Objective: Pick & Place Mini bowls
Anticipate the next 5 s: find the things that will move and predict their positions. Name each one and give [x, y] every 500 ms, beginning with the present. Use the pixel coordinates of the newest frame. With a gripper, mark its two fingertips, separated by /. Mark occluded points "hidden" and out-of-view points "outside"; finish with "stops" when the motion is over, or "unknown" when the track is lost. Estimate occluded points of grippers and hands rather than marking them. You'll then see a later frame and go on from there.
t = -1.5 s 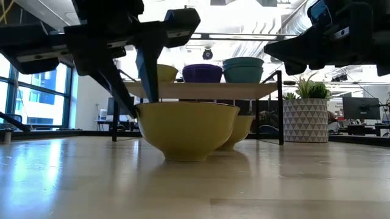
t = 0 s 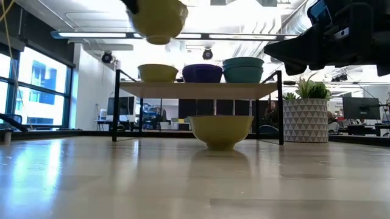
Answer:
yellow mini bowl: [158, 20] [159, 35] [159, 50] [160, 66] [160, 69] stops
yellow mini bowl: [221, 132] [221, 132] [221, 132] [221, 132] [221, 132] [221, 132] [221, 132] [221, 132] [221, 132] [220, 129] [214, 115]
robot's left gripper: [137, 16]/[137, 16] [152, 31]/[151, 31] [154, 49]/[154, 49] [151, 62]/[151, 62] [152, 62]/[150, 62] [149, 56]/[145, 56] [153, 60]/[152, 60] [154, 35]/[154, 35] [143, 46]/[143, 46] [140, 58]/[140, 58] [137, 55]/[137, 55]
robot's right gripper: [265, 47]/[265, 47] [265, 47]/[265, 47] [265, 48]/[265, 48] [266, 48]/[266, 48] [266, 48]/[266, 48] [266, 48]/[266, 48] [266, 48]/[266, 48] [258, 62]/[258, 62] [258, 91]/[252, 90] [251, 126]/[245, 121] [243, 126]/[243, 125]

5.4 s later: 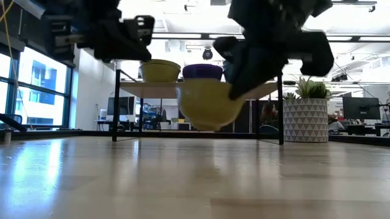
yellow mini bowl: [210, 104] [200, 86] [194, 77] [190, 75] [182, 74] [177, 76] [168, 49] [159, 13] [153, 1] [159, 30] [160, 43]
robot's left gripper: [148, 57]/[146, 57] [164, 40]/[148, 46] [174, 64]/[157, 70] [161, 71]/[154, 73] [152, 77]/[151, 77] [150, 80]/[150, 80] [141, 59]/[141, 59] [137, 12]/[137, 12] outside [149, 28]/[149, 28] [153, 46]/[153, 46]
robot's right gripper: [230, 98]/[229, 98] [221, 77]/[220, 77] [216, 68]/[215, 68] [213, 64]/[212, 64] [208, 57]/[204, 57] [210, 53]/[202, 53] [244, 7]/[233, 12] [227, 20]/[226, 20] [235, 26]/[235, 26] [235, 22]/[235, 22] [235, 23]/[235, 23]

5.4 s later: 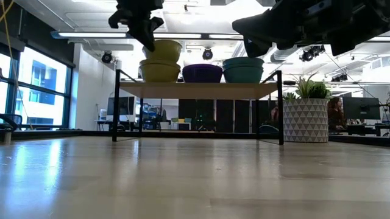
yellow mini bowl: [161, 52] [161, 63] [160, 62] [159, 61] [159, 64] [159, 67] stops
robot's left gripper: [153, 50]/[153, 50] [153, 60]/[153, 60] [155, 60]/[153, 60] [154, 57]/[148, 57] [155, 47]/[148, 47] [156, 57]/[155, 57] [159, 24]/[159, 24] [148, 30]/[148, 30] [132, 34]/[132, 34] [106, 33]/[106, 33] [101, 40]/[101, 40]
robot's right gripper: [235, 23]/[235, 23] [235, 23]/[235, 23] [235, 23]/[235, 23] [235, 23]/[235, 23] [235, 23]/[235, 23] [235, 23]/[235, 23] [233, 22]/[233, 22] [246, 34]/[246, 34] [266, 38]/[266, 38] [286, 49]/[286, 49] [292, 51]/[292, 51]

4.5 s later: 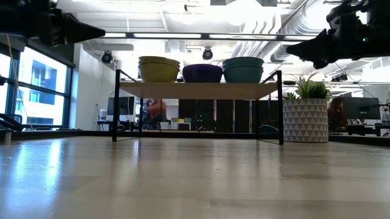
robot's left gripper: [106, 33]/[106, 33] [101, 40]/[101, 40] [108, 55]/[108, 55] [108, 60]/[108, 60] [108, 64]/[108, 64] [108, 68]/[108, 68] stops
robot's right gripper: [286, 49]/[286, 49] [292, 51]/[292, 51] [297, 51]/[297, 51] [296, 61]/[296, 61] stops

